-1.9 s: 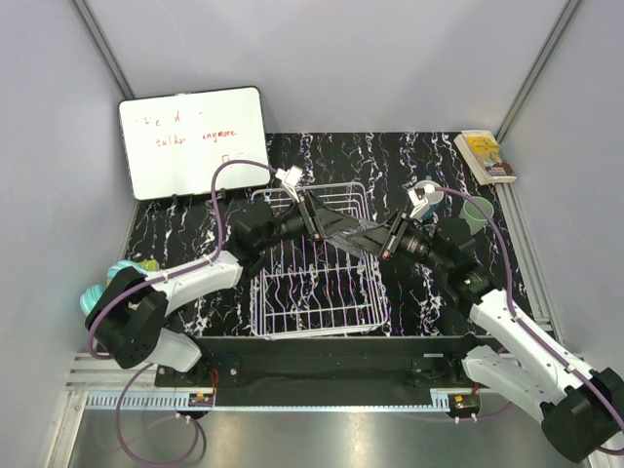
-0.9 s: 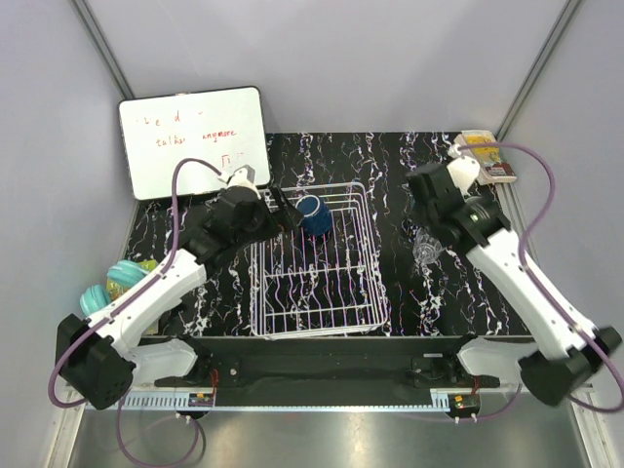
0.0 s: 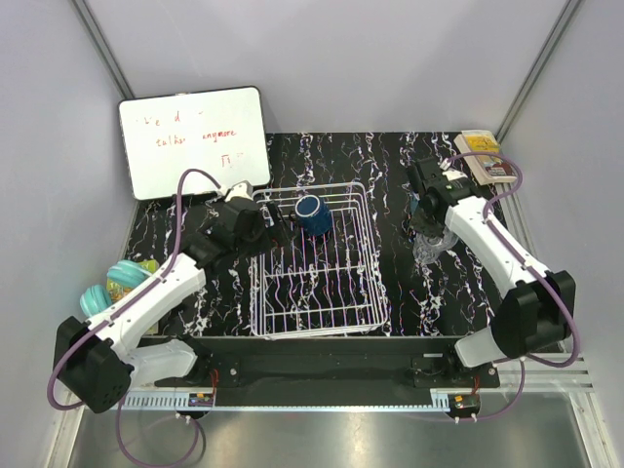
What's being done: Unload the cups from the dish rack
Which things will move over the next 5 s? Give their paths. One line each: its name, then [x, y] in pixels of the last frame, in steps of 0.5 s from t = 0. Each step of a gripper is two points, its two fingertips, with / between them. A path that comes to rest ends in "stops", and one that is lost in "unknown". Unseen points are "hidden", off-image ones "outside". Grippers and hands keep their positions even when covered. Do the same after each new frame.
dark blue mug: [313, 214] [313, 214] [313, 214] [313, 214] [313, 214] [313, 215] [314, 217] [312, 220] [309, 213] [325, 216] [334, 207]
robot's left gripper: [264, 243]/[294, 232] [265, 244]/[295, 234] [266, 245]/[296, 235] [263, 230]/[296, 226] [292, 201]/[324, 202] [297, 200]/[327, 199] [302, 206]/[331, 205] [300, 211]/[327, 211] [298, 197]/[325, 195] [323, 204]/[338, 197] [338, 192]/[341, 185]
robot's right gripper: [423, 232]/[425, 233] [421, 233]/[423, 234] [415, 225]/[428, 232] [397, 190]/[428, 203] [374, 228]/[404, 234] [375, 228]/[405, 234] [373, 228]/[403, 234] [374, 229]/[404, 235] [374, 228]/[404, 234] [360, 230]/[385, 232] [351, 234]/[369, 234]

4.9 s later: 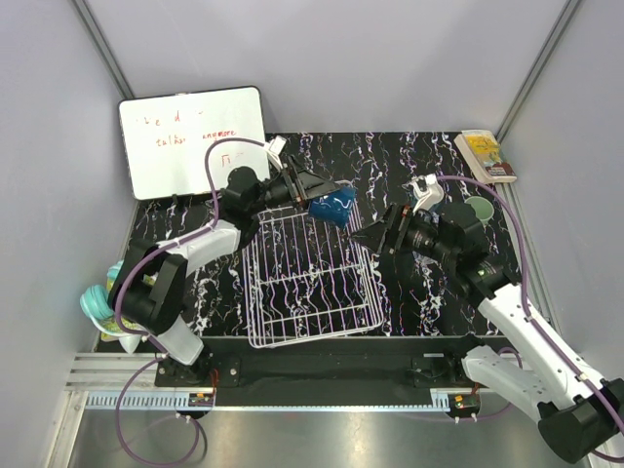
dark blue mug: [331, 205] [343, 217] [351, 214] [357, 224] [366, 222] [377, 170] [386, 171] [392, 184] [389, 192] [387, 199] [387, 200]
robot's left gripper: [336, 193]/[340, 185] [350, 203]/[354, 196] [358, 201]/[360, 195] [359, 199]/[361, 193] [303, 177]/[315, 162] [270, 210]/[291, 192] [249, 219]/[274, 202] [252, 227]/[279, 211] [257, 232]/[284, 217] [263, 237]/[290, 222] [265, 238]/[292, 224]
robot's right gripper: [352, 235]/[370, 235] [344, 225]/[362, 224] [343, 217]/[345, 217] [345, 218]/[347, 218] [358, 228]/[361, 229] [361, 161]/[364, 163] [368, 163]/[372, 164] [375, 179]/[379, 180] [373, 187]/[377, 188] [371, 197]/[374, 198] [362, 191]/[377, 197]

